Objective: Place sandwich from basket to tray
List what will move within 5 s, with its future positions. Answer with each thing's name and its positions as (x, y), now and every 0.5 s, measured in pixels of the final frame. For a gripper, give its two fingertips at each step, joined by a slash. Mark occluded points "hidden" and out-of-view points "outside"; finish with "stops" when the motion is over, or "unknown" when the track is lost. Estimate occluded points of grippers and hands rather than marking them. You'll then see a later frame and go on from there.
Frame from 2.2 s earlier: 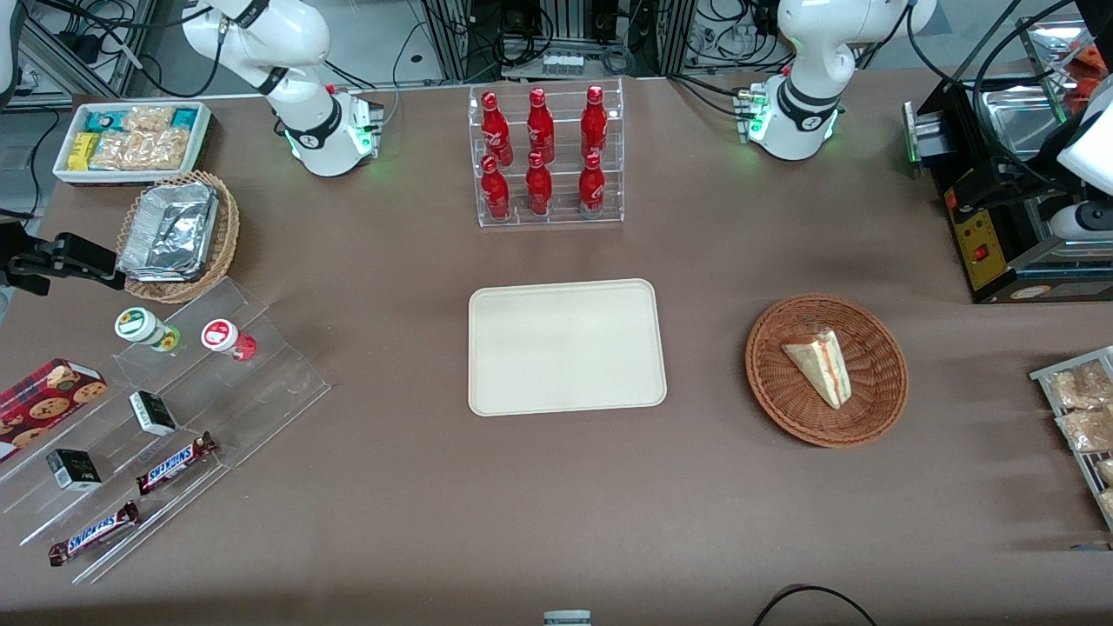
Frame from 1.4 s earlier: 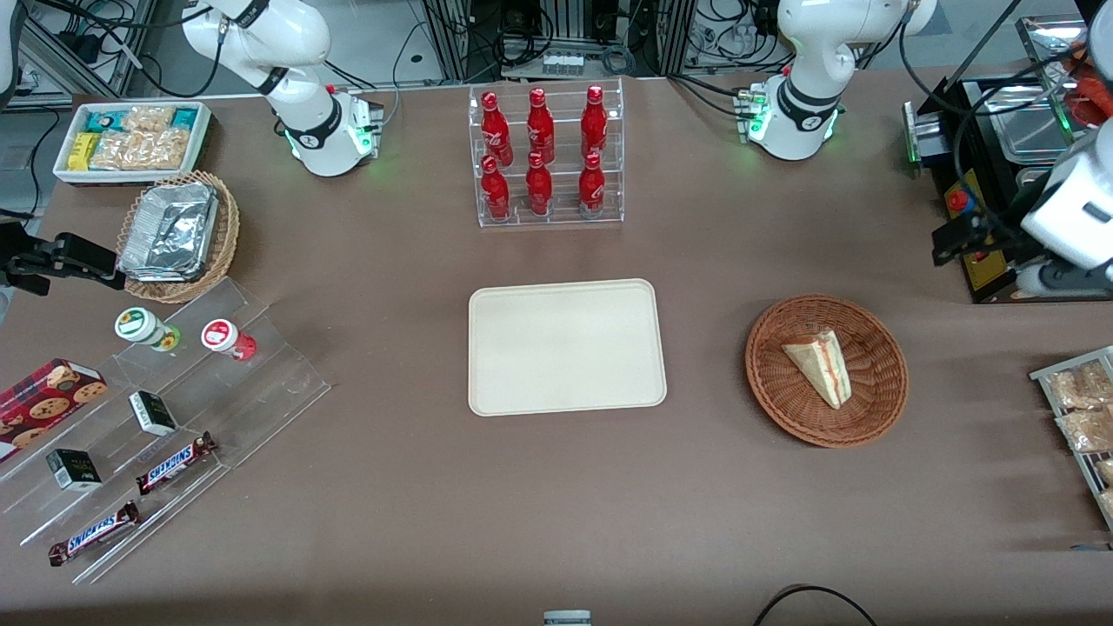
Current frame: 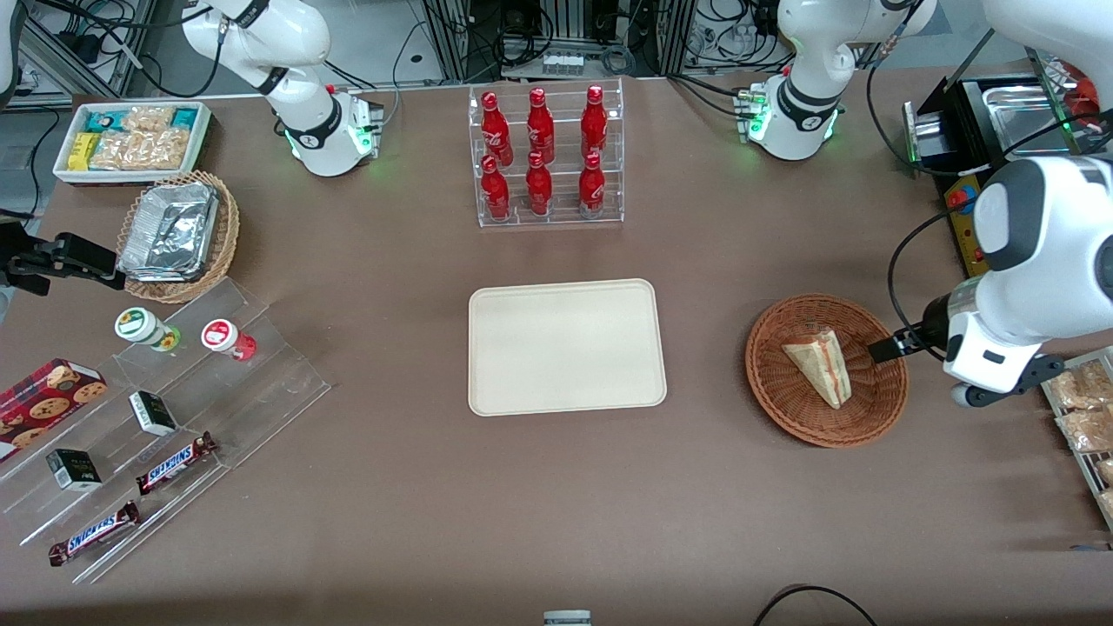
triangular sandwich: (821, 367) (821, 367) (821, 367) (821, 367) (821, 367) (821, 367) (821, 368) (805, 366) (773, 360) (718, 360) (627, 364)
gripper: (874, 352)/(926, 330) (856, 355)/(902, 331) (836, 351)/(878, 328) (825, 360)/(864, 335) (814, 364)/(852, 340) (807, 360)/(846, 338) (806, 358)/(837, 340) (817, 355)/(830, 348) (809, 341)/(818, 338) (717, 328)/(727, 327) (621, 321)/(631, 319)

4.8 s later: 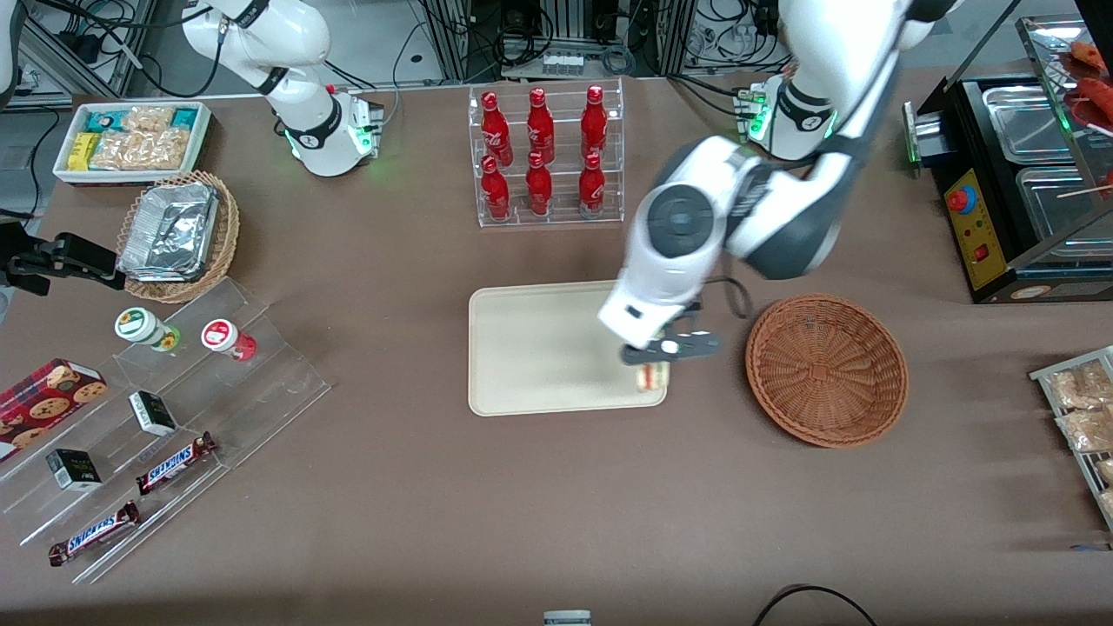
triangular sandwich: (645, 367) (583, 358) (561, 350) (555, 345) stops
gripper: (645, 325)/(656, 323) (580, 321)/(589, 321) (556, 318)/(565, 318) (551, 321)/(559, 320) (542, 323)/(567, 322) (535, 325)/(583, 320) (572, 310)/(628, 303) (651, 309)/(715, 304) (785, 306)/(854, 295) (873, 289)/(942, 278) (919, 262)/(989, 251)

